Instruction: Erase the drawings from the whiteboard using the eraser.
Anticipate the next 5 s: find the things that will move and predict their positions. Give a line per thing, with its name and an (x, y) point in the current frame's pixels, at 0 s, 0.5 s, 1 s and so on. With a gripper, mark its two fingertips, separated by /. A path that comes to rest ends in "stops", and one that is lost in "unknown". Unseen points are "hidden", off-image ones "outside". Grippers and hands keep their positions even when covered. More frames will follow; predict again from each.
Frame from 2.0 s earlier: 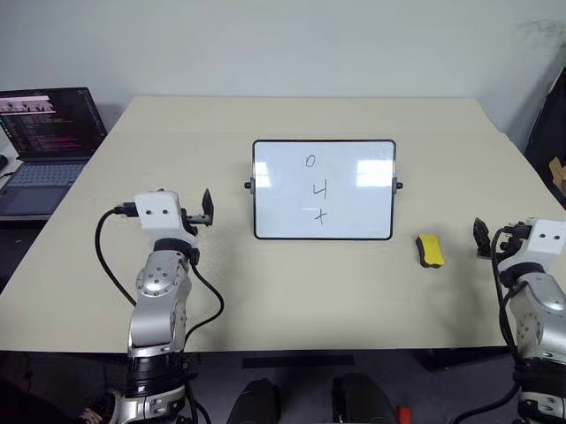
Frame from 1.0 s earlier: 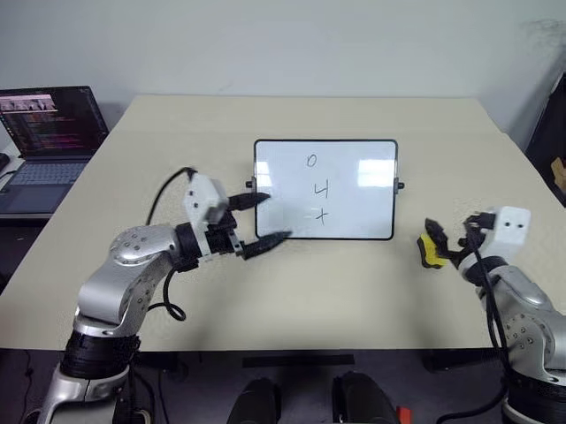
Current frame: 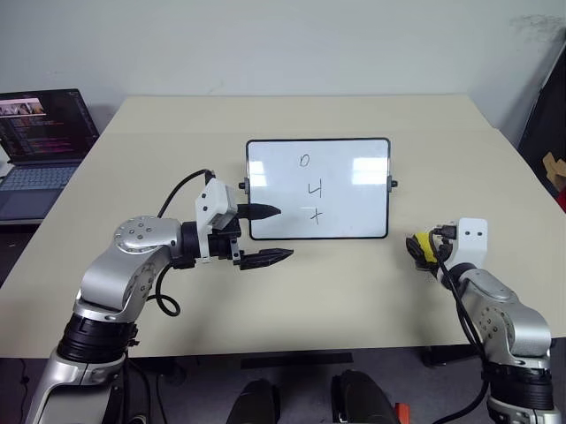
yellow and black eraser: (430, 250) (430, 246) (379, 204) (329, 174) (308, 159) (313, 160) (308, 167) (309, 168) (337, 163) (314, 160) (306, 163)
left gripper: (281, 211)/(294, 251) (279, 208)/(294, 247) (238, 165)/(267, 191) (239, 154)/(270, 178) (236, 154)/(268, 176) (233, 157)/(265, 179) (235, 157)/(268, 179) (240, 158)/(272, 180) stops
right gripper: (407, 238)/(447, 226) (416, 235)/(436, 231) (361, 201)/(383, 192) (314, 173)/(334, 163) (296, 161)/(314, 149) (301, 162)/(319, 150) (296, 169)/(313, 157) (297, 171)/(313, 158) (325, 165)/(341, 152) (302, 163)/(319, 149) (294, 165)/(312, 152)

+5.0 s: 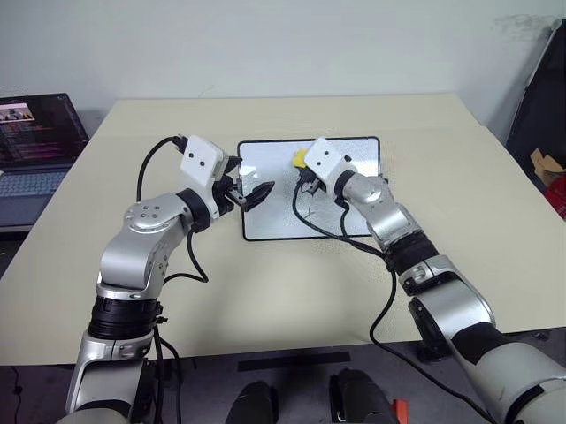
yellow and black eraser: (306, 163) (309, 158) (311, 154) (322, 164) (334, 196) (330, 176) (319, 183) (321, 184) (326, 175) (323, 189) (318, 179)
left gripper: (243, 159)/(275, 181) (243, 161)/(275, 183) (243, 163)/(274, 186) (238, 174)/(269, 196) (235, 189)/(264, 210) (245, 186)/(275, 210) (254, 179)/(281, 203) (249, 187)/(275, 209) (240, 192)/(267, 212) stops
right gripper: (294, 165)/(312, 152) (295, 160)/(314, 148) (297, 156)/(316, 144) (305, 165)/(324, 153) (321, 198)/(335, 183) (317, 179)/(331, 163) (307, 186)/(319, 170) (308, 187)/(320, 171) (314, 179)/(324, 163) (312, 193)/(318, 176) (307, 184)/(312, 165)

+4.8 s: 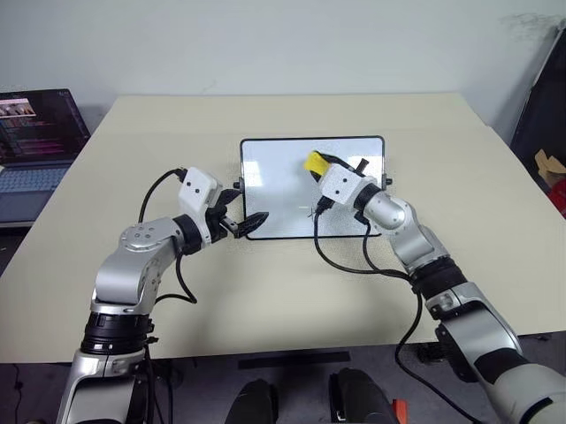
yellow and black eraser: (320, 166) (315, 200) (345, 222) (354, 223) (331, 210) (317, 236) (327, 187) (319, 199) (318, 203) (324, 217) (325, 211)
left gripper: (242, 191)/(270, 213) (244, 191)/(272, 212) (238, 207)/(266, 228) (238, 213)/(265, 234) (244, 210)/(269, 233) stops
right gripper: (310, 170)/(317, 152) (303, 204)/(306, 185) (327, 222)/(340, 209) (337, 225)/(351, 210) (320, 214)/(328, 198) (305, 240)/(310, 223) (314, 192)/(318, 173) (307, 203)/(311, 184) (305, 207)/(309, 189) (312, 221)/(314, 204) (313, 214)/(316, 196)

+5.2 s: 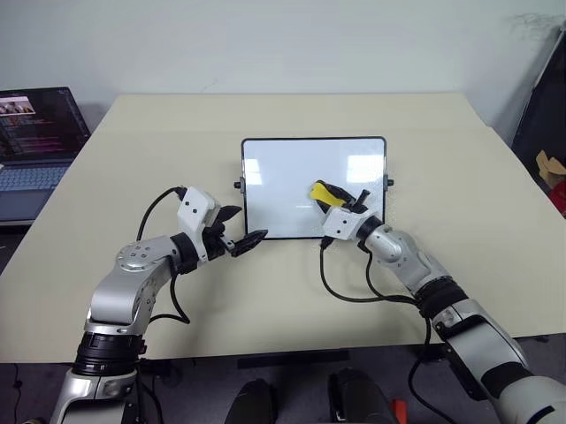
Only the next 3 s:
yellow and black eraser: (327, 196) (353, 192) (380, 187) (409, 207) (424, 237) (429, 232) (431, 232)
left gripper: (242, 208)/(268, 230) (245, 209)/(270, 232) (247, 211)/(272, 235) (269, 214)/(290, 243) (326, 227)/(338, 264) (344, 230)/(351, 270) (342, 227)/(350, 267)
right gripper: (315, 199)/(319, 180) (339, 192)/(350, 176) (364, 186)/(381, 172) (393, 203)/(413, 192) (408, 229)/(430, 227) (415, 222)/(440, 219) (413, 216)/(453, 213)

